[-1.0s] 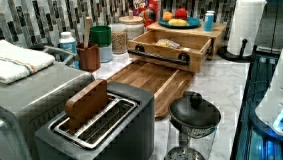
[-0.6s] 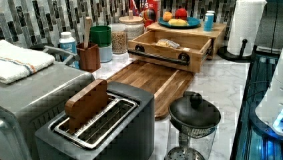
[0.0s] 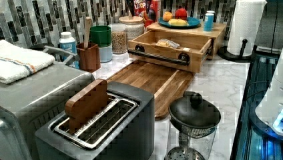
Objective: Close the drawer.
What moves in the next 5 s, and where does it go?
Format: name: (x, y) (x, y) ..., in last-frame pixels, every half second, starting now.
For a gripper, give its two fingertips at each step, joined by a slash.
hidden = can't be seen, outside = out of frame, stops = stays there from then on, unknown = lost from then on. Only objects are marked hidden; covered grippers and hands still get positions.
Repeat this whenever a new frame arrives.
wooden drawer with black handle: (170, 50) (170, 50) (170, 50) (170, 50) (170, 50) (170, 50) (170, 50) (172, 49) (174, 47) (178, 44) (181, 41)
black robot gripper: (133, 16)/(147, 14) (129, 33)/(147, 27) (131, 53)/(142, 47) (135, 63)/(138, 63) (140, 65)/(141, 66) (145, 65)/(147, 66) (147, 62)/(148, 63) (150, 60)/(151, 61) (153, 58)/(154, 59) (157, 54)/(159, 55) (162, 50)/(163, 51)

